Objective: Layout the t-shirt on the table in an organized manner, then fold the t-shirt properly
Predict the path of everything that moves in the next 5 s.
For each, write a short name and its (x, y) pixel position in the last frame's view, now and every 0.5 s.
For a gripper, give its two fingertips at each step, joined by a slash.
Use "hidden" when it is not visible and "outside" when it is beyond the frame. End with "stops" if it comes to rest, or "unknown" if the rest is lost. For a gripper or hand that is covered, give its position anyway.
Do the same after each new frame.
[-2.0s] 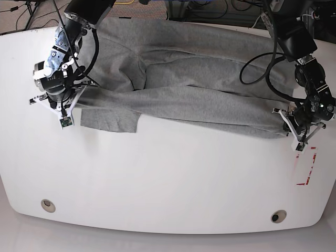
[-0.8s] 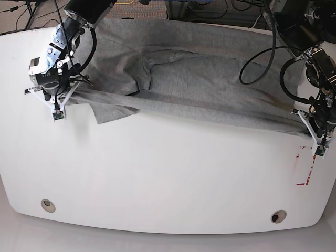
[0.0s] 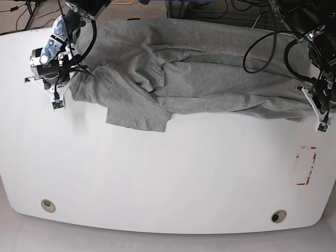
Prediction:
grey t-shirt: (184, 69) (184, 69) (181, 79) (178, 88) (174, 98) (171, 95) stops
robot's left gripper: (317, 110)/(316, 109) (309, 95)/(308, 94) (298, 85)/(291, 82) (292, 89)/(285, 86) (278, 107)/(272, 104) (276, 110)/(270, 107) (280, 108)/(273, 105) (282, 117)/(276, 114) (280, 117)/(277, 115) stops
robot's right gripper: (61, 84)/(60, 84) (86, 87)/(65, 90) (94, 80)/(74, 82) (103, 84)/(85, 85) (92, 102)/(75, 103) (81, 103)/(63, 105) (75, 119)/(57, 121) (79, 117)/(60, 119) (87, 106)/(67, 107) (107, 101)/(88, 105) (105, 98)/(89, 100)

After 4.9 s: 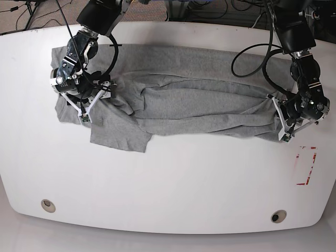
robot's left gripper: (281, 118)/(278, 117) (280, 118)/(278, 117) (281, 121)/(279, 120) (281, 143)/(280, 142) (285, 141)/(283, 140) (290, 124)/(279, 121) (284, 126)/(271, 123) (278, 130)/(265, 127) (270, 122)/(257, 118) (265, 121)/(263, 120) (271, 132)/(270, 132)
robot's right gripper: (108, 97)/(89, 100) (95, 100)/(94, 100) (86, 108)/(86, 108) (73, 117)/(72, 117) (66, 118)/(66, 119) stops

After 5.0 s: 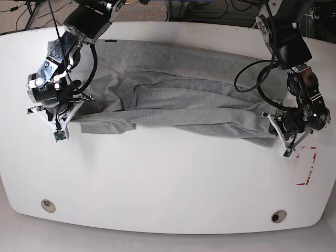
grey t-shirt: (170, 88) (170, 88) (171, 88) (172, 88) (175, 86) (175, 83) stops
robot's left gripper: (271, 132)/(270, 132) (277, 133)/(277, 133) (278, 132)/(278, 132) (285, 133)/(285, 133) (297, 135)/(296, 135) (305, 120)/(304, 120) (305, 112)/(304, 112) (302, 98)/(301, 98) (309, 100)/(296, 94) (307, 123)/(293, 117) (282, 123)/(269, 117)
robot's right gripper: (67, 118)/(67, 118) (67, 118)/(67, 118) (67, 118)/(67, 118) (65, 119)/(65, 119) (65, 116)/(64, 116) (62, 105)/(61, 105) (56, 93)/(55, 94) (58, 82)/(57, 83) (68, 72)/(45, 77) (59, 93)/(39, 95) (83, 100)/(64, 101)

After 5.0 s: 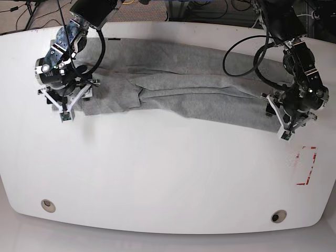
grey t-shirt: (174, 81) (171, 85) (171, 90) (170, 89) (170, 87) (170, 86) stops
robot's left gripper: (282, 123)/(269, 117) (276, 100)/(264, 95) (279, 97)/(266, 93) (291, 104)/(278, 100) (305, 107)/(290, 106) (290, 101)/(277, 100) (280, 101)/(267, 100) (278, 100)/(265, 98) (294, 101)/(280, 100) (285, 101)/(272, 99) (267, 102)/(262, 101)
robot's right gripper: (83, 100)/(64, 101) (87, 87)/(79, 88) (82, 102)/(76, 102) (80, 99)/(75, 99) (84, 94)/(78, 95) stops

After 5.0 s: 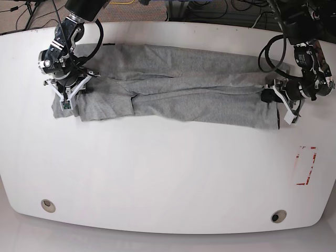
grey t-shirt: (170, 85) (171, 84) (157, 85) (147, 85) (140, 84) stops
robot's left gripper: (267, 102)/(262, 101) (270, 103)/(268, 102) (227, 110)/(225, 108) (185, 107)/(183, 105) (178, 114)/(177, 112) (168, 112)/(163, 106) (171, 130)/(161, 117) (209, 117)/(198, 106) (192, 100)/(183, 88) (147, 92)/(144, 76) (161, 119)/(157, 104)

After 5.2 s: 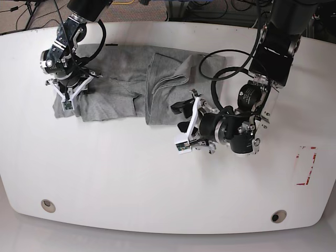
grey t-shirt: (139, 85) (139, 85) (139, 85) (140, 85) (143, 87) (147, 89) (151, 92) (157, 95) (164, 98) (165, 98) (162, 97)
robot's left gripper: (175, 125)/(170, 110) (194, 109)/(188, 95) (176, 108)/(172, 91) (197, 108)/(194, 103) (199, 94)/(196, 90) (209, 103)/(205, 99) (218, 105)/(215, 101) (231, 108)/(228, 105) (232, 110)/(228, 106) (232, 110)/(228, 106) (221, 109)/(218, 105)
robot's right gripper: (86, 92)/(81, 93) (87, 93)/(81, 93) (87, 93)/(81, 93) (87, 93)/(81, 93) (85, 95)/(80, 96) (78, 110)/(50, 107) (82, 108)/(60, 100) (83, 102)/(65, 93) (113, 108)/(94, 101) (113, 104)/(106, 102) (100, 101)/(98, 101)

